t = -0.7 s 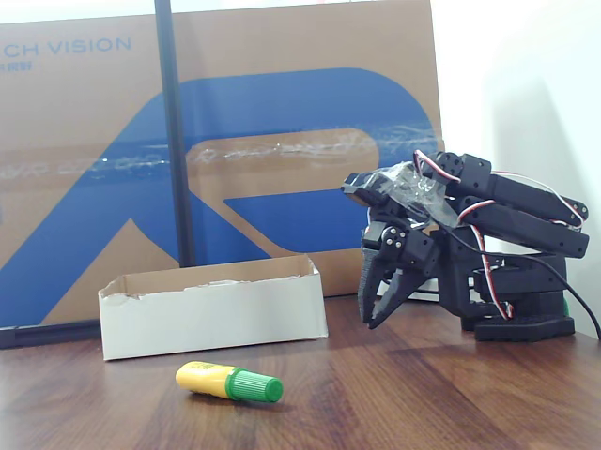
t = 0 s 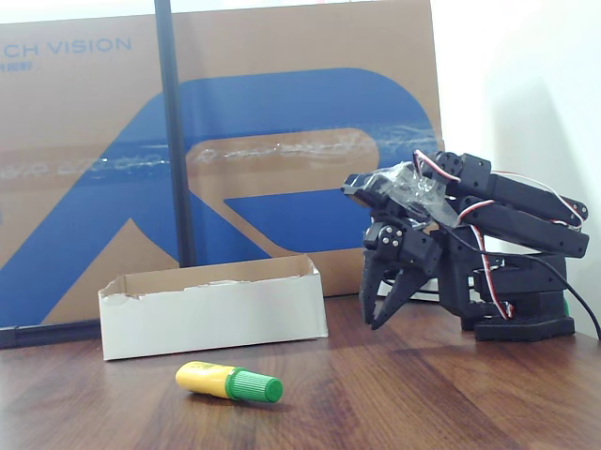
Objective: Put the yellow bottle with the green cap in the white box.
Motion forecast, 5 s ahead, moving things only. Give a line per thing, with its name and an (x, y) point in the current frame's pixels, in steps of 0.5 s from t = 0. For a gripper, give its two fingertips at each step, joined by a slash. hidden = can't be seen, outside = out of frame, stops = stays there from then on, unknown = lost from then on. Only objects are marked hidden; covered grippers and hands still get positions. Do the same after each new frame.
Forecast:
yellow bottle with green cap: (228, 382) (228, 382) (228, 382) (228, 382) (227, 383) (226, 383) (226, 383) (227, 383) (227, 383) (228, 381) (229, 367)
black robot gripper: (367, 323)/(374, 329) (351, 313)/(363, 318) (334, 304)/(352, 308) (317, 294)/(342, 297) (271, 319)/(300, 322) (226, 345)/(258, 347) (189, 366)/(226, 367) (188, 371)/(235, 372) (188, 376)/(244, 376) (191, 379)/(251, 378) (206, 375)/(252, 368)

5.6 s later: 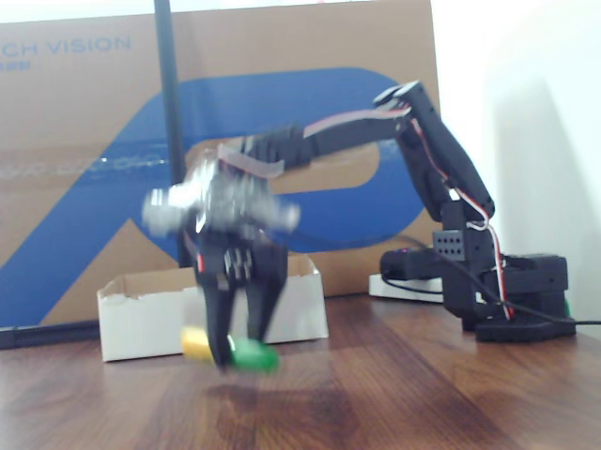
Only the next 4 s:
yellow bottle with green cap: (229, 351) (226, 311) (223, 272) (221, 233) hidden hidden hidden hidden hidden
black robot gripper: (224, 370)/(253, 355) (217, 324)/(243, 319) (210, 277)/(233, 283) (204, 231)/(223, 247) (193, 241)/(218, 253) (230, 265)/(250, 274) (300, 299)/(307, 306) (341, 319)/(346, 325) (364, 323)/(370, 330)

